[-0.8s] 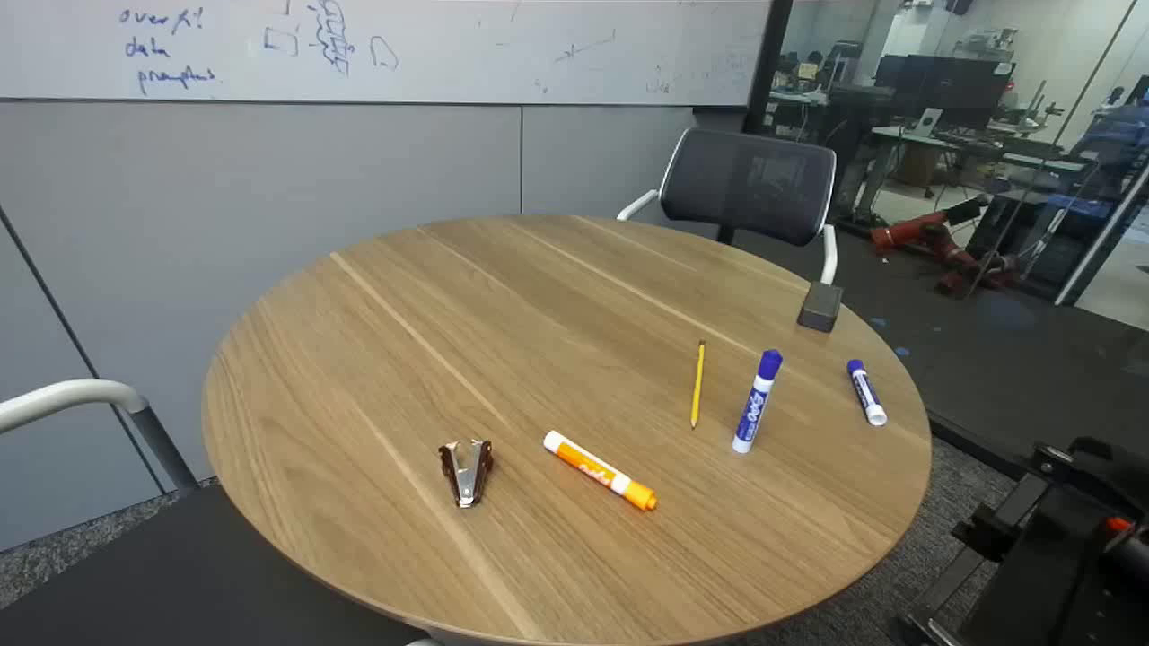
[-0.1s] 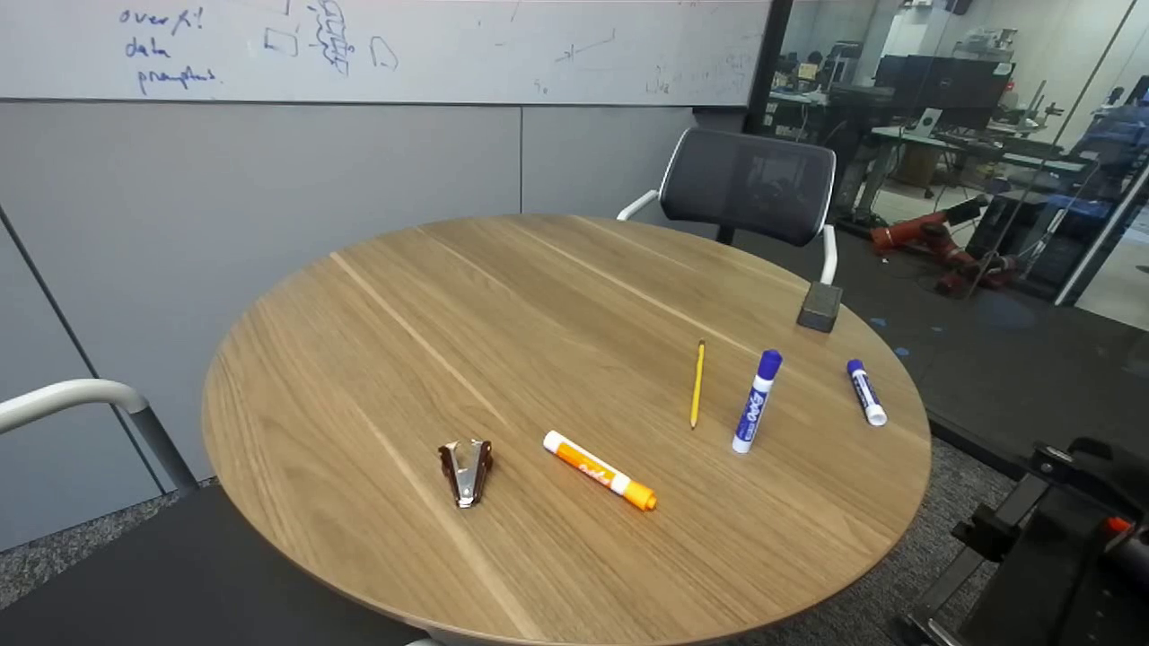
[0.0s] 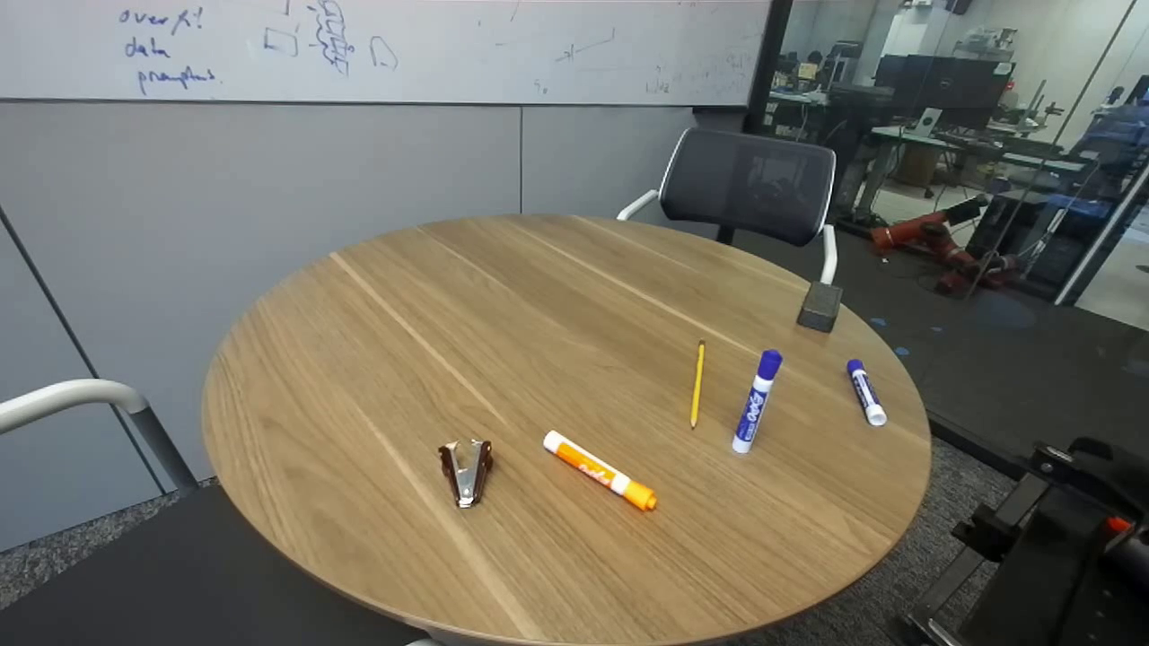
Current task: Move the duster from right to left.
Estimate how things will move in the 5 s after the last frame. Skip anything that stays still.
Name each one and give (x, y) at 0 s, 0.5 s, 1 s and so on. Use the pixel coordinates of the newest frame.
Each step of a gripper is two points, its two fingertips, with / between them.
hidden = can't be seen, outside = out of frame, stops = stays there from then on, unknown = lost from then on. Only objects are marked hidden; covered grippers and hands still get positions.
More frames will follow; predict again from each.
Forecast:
black whiteboard duster: (821, 307) (821, 307) (821, 307) (821, 307) (821, 307) (821, 305) (815, 297) (782, 279) (696, 283) (610, 286) (571, 337)
gripper: outside (1065, 83)/(983, 98) (950, 201)/(877, 213) (872, 262)/(808, 264) (868, 291)/(808, 293) (849, 310)/(792, 312) (833, 317)/(796, 318) (794, 285)/(777, 285) (704, 250)/(687, 250) (610, 286)/(591, 288) (580, 359)/(561, 366)

